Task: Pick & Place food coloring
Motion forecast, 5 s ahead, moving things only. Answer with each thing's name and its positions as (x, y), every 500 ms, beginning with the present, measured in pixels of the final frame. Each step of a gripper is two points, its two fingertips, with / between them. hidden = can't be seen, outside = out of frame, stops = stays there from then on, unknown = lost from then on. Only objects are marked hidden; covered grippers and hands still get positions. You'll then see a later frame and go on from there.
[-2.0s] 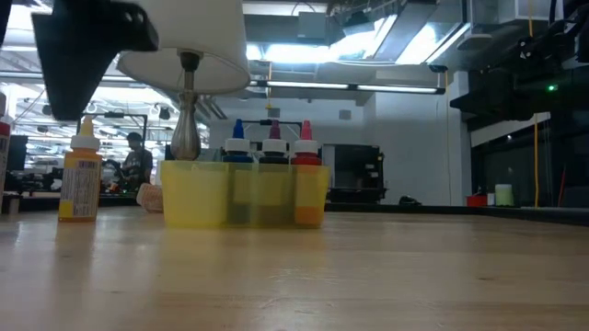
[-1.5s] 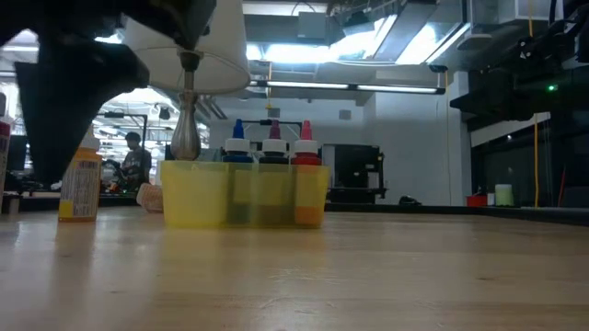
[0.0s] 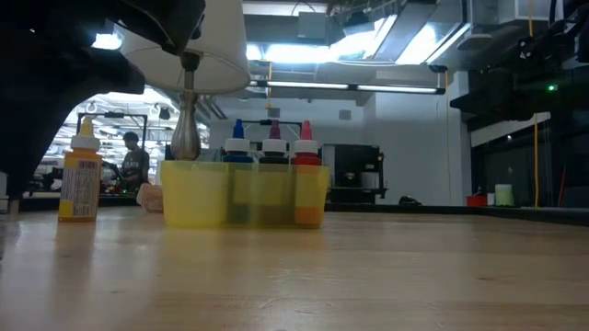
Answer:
small green food coloring bottle: (1, 208) (41, 175) (151, 88) (202, 98) (214, 141) (213, 171) (211, 193) (210, 202) hidden hidden hidden
robot's left gripper: outside (54, 157)/(39, 156) (159, 64)/(156, 60) (202, 91)/(202, 90) (217, 135)/(217, 135) (208, 157)/(207, 158) (211, 182)/(209, 184) (214, 182)/(209, 185) (213, 175)/(205, 180) (193, 125)/(196, 125) (97, 57)/(87, 39)

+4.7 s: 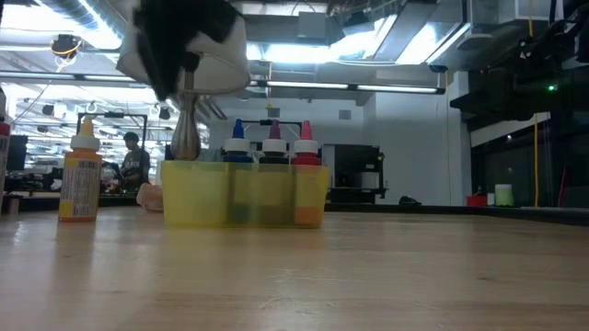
robot's left gripper: (163, 101)/(169, 94) (50, 37)/(25, 13) outside outside outside outside outside outside outside (106, 80)/(103, 76) (205, 126)/(205, 125)

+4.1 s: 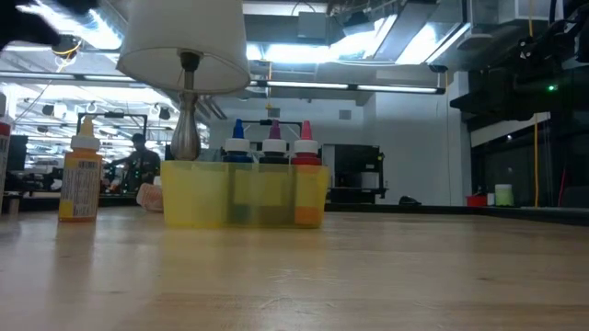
small grayish food coloring bottle: hidden hidden hidden (214, 144) (209, 161) (204, 178) hidden hidden hidden hidden hidden
robot's left gripper: outside (136, 86)/(134, 83) (212, 135)/(213, 134) (224, 141)/(225, 141) (208, 151)/(209, 152) (205, 175)/(205, 176) (197, 195)/(197, 196) (197, 190)/(197, 194) (202, 148)/(202, 146) (90, 84)/(69, 64) outside

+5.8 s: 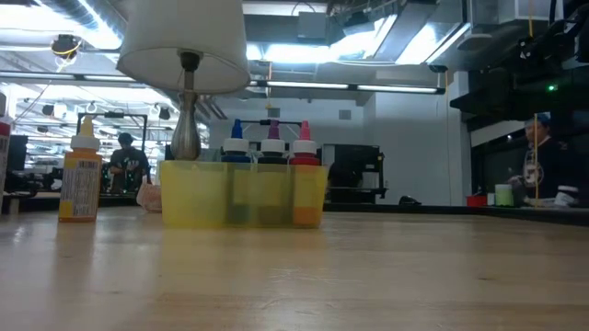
small dark food coloring bottle: hidden hidden hidden hidden hidden hidden hidden (127, 91) (197, 130) (209, 160) (210, 168)
robot's left gripper: outside outside outside outside outside outside outside (138, 87)/(136, 85) (202, 129)/(202, 129) (212, 160)/(213, 160) (212, 164)/(212, 164)

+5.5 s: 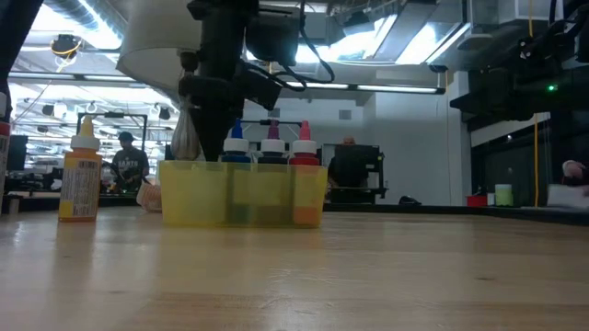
yellow food coloring bottle: (81, 175) (81, 175) (81, 175) (81, 175) (81, 175) (81, 175) (81, 175) (81, 175) (81, 175) (83, 175) (119, 150)
robot's left gripper: (216, 164)/(214, 165) (208, 183)/(207, 183) (211, 191)/(209, 191) (212, 190)/(209, 191) (206, 164)/(205, 163) (192, 125)/(193, 115) (126, 125)/(129, 112) (94, 145)/(87, 139) (90, 149)/(82, 146) (93, 148)/(89, 147) (94, 124)/(90, 120)

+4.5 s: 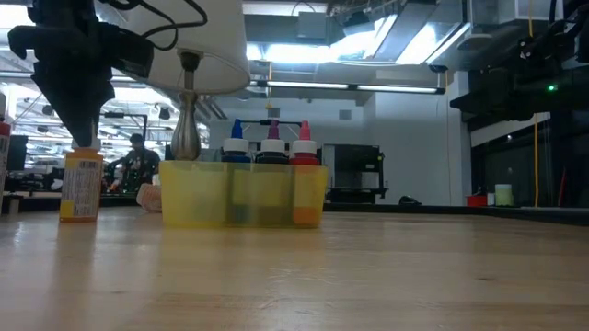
yellow food coloring bottle: (83, 175) (119, 150) (156, 126) (190, 120) (208, 135) (225, 150) (223, 165) (232, 170) (231, 172) stops
yellow plastic container: (243, 195) (243, 195) (243, 195) (243, 195) (246, 195) (255, 195) stops
robot's left gripper: (93, 148)/(89, 147) (94, 124)/(90, 120) (145, 87)/(144, 82) (193, 99)/(194, 94) (209, 119)/(210, 116) (229, 127)/(230, 124) (227, 140)/(228, 139) (237, 144)/(238, 143) (233, 150)/(233, 149) (231, 156)/(231, 155) (225, 142)/(225, 138)

